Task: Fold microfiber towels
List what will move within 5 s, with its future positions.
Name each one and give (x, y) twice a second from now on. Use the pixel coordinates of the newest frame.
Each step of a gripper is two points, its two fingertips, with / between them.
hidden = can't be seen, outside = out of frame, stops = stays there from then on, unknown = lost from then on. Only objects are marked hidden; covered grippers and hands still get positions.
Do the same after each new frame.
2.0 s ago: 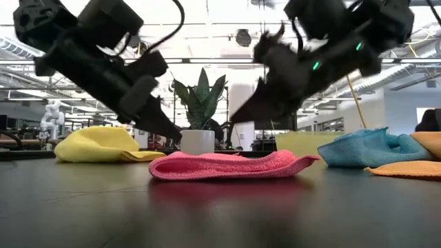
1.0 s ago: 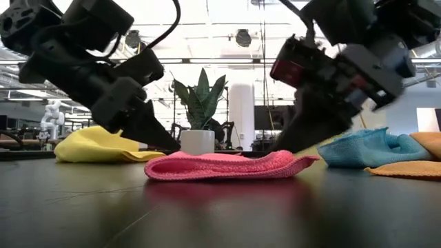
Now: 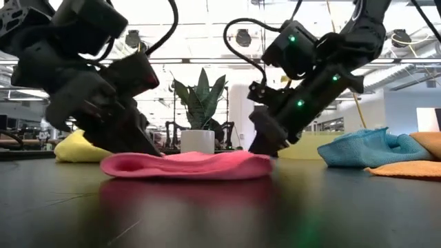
pink microfiber towel: (187, 165) (194, 163) (201, 161) (199, 163) (196, 164) (195, 164) (181, 157) (182, 149) (186, 147) (185, 147) (176, 128)
left gripper: (161, 158)/(163, 156) (138, 163)/(142, 161) (114, 168)/(121, 165) (92, 145)/(98, 142) (86, 153)/(101, 147) (86, 166)/(98, 158) (92, 132)/(97, 124) (111, 110)/(115, 105) (119, 112)/(123, 107) (118, 113)/(121, 108) (96, 54)/(99, 48)
right gripper: (251, 156)/(248, 152) (265, 158)/(262, 155) (279, 160)/(275, 157) (291, 142)/(287, 139) (300, 136)/(296, 132) (314, 137)/(310, 132) (335, 146)/(320, 138) (342, 153)/(322, 141) (316, 143)/(300, 134) (311, 141)/(310, 131) (280, 97)/(278, 92)

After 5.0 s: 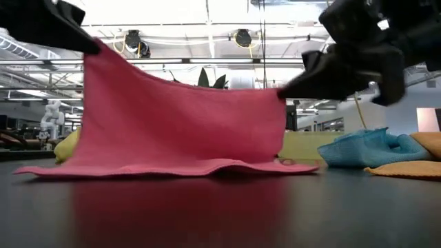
pink microfiber towel: (176, 128) (167, 139) (158, 149) (148, 160) (166, 161) (184, 163) (194, 163) (196, 163) (196, 163) (196, 160) (190, 147)
left gripper: (96, 54)/(99, 48) (64, 77)/(66, 72) (32, 101)/(33, 96) (0, 124)/(0, 119) (46, 138)/(49, 134) (92, 153)/(98, 148) (77, 143)/(95, 141) (65, 148)/(91, 146) (82, 156)/(101, 151) (95, 146)/(103, 138) (102, 108)/(106, 102)
right gripper: (280, 97)/(278, 92) (293, 121)/(291, 115) (306, 144)/(304, 138) (320, 168)/(318, 161) (300, 166)/(297, 160) (280, 164)/(276, 160) (272, 131)/(268, 127) (286, 122)/(282, 117) (312, 142)/(301, 134) (324, 150)/(308, 141) (279, 119)/(276, 115)

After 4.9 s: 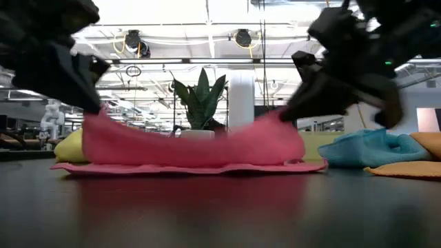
pink microfiber towel: (192, 150) (186, 136) (182, 148) (181, 156) (182, 159) (183, 161) (183, 163) (176, 164) (175, 165) (143, 155) (99, 150)
left gripper: (96, 114)/(101, 107) (125, 86)/(128, 83) (101, 111)/(105, 107) (101, 120)/(106, 114) (89, 133)/(95, 127) (73, 148)/(79, 141) (56, 163)/(63, 156) (17, 155)/(41, 150) (91, 130)/(99, 128) (57, 122)/(65, 119) (21, 90)/(26, 85)
right gripper: (283, 121)/(279, 116) (267, 114)/(265, 110) (276, 131)/(273, 126) (281, 136)/(278, 131) (291, 143)/(289, 137) (304, 152)/(302, 145) (316, 161)/(316, 152) (327, 131)/(320, 126) (288, 133)/(283, 130) (277, 143)/(274, 140) (256, 121)/(253, 117)

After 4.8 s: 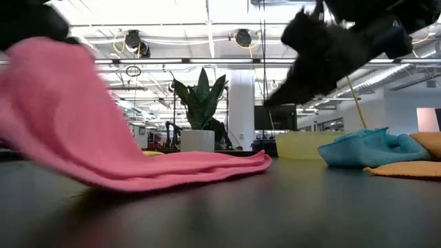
pink microfiber towel: (96, 140) (102, 165) (129, 168) (127, 168) (110, 171) (119, 172) (177, 166) (219, 168) (245, 176) (244, 175) (238, 173)
left gripper: (31, 59)/(39, 54) (5, 136)/(7, 132) (0, 149)/(0, 145) (55, 143)/(62, 140) (36, 161)/(45, 158) (102, 153)/(109, 149) (134, 157)/(139, 154) (168, 148)/(171, 146) (195, 157)/(198, 154) (197, 151)/(199, 148) (197, 136)/(201, 132)
right gripper: (267, 108)/(263, 105) (241, 141)/(237, 136) (239, 154)/(235, 150) (231, 134)/(227, 131) (227, 141)/(224, 138) (205, 130)/(201, 125) (215, 162)/(211, 159) (257, 160)/(252, 157) (282, 168)/(277, 164) (270, 159)/(264, 155) (289, 150)/(272, 150)

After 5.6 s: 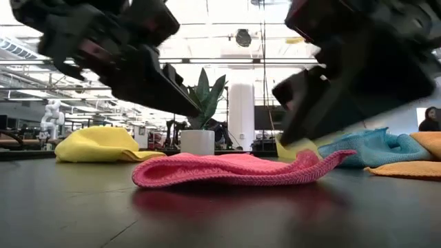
pink microfiber towel: (232, 170) (240, 168) (227, 153) (222, 145) (223, 145) (224, 149) (224, 153) (222, 150) (216, 141) (214, 136) (219, 137)
left gripper: (196, 117)/(203, 113) (164, 144)/(189, 139) (130, 185)/(175, 145) (139, 176)/(166, 139) (156, 165)/(159, 143) (157, 164)/(163, 141) (158, 164)/(168, 139) (146, 164)/(168, 137) (131, 166)/(160, 133) (147, 166)/(156, 130) (156, 158)/(163, 129)
right gripper: (311, 138)/(283, 144) (313, 166)/(301, 155) (277, 137)/(276, 126) (265, 123)/(264, 115) (268, 130)/(266, 120) (287, 150)/(277, 129) (305, 169)/(288, 138) (281, 151)/(273, 127) (248, 122)/(253, 112) (242, 113)/(245, 105) (252, 117)/(254, 110)

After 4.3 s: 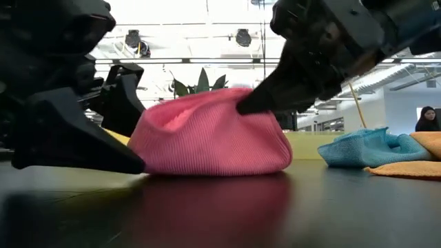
pink microfiber towel: (212, 136) (217, 137) (222, 138) (226, 139) (226, 139) (229, 137) (258, 110) (260, 123) (256, 146) (257, 131) (264, 125)
left gripper: (143, 169)/(153, 131) (152, 161)/(160, 130) (161, 153)/(168, 128) (179, 153)/(175, 127) (201, 144)/(187, 127) (193, 122)/(183, 114) (182, 81)/(176, 75) (204, 87)/(198, 81) (218, 128)/(213, 123) (214, 83)/(208, 77) (216, 75)/(210, 70)
right gripper: (238, 111)/(241, 103) (248, 116)/(251, 108) (258, 120)/(260, 112) (264, 124)/(266, 116) (265, 125)/(267, 117) (276, 127)/(278, 119) (322, 51)/(324, 43) (307, 80)/(308, 73) (289, 125)/(288, 120) (304, 105)/(303, 99) (304, 74)/(305, 69)

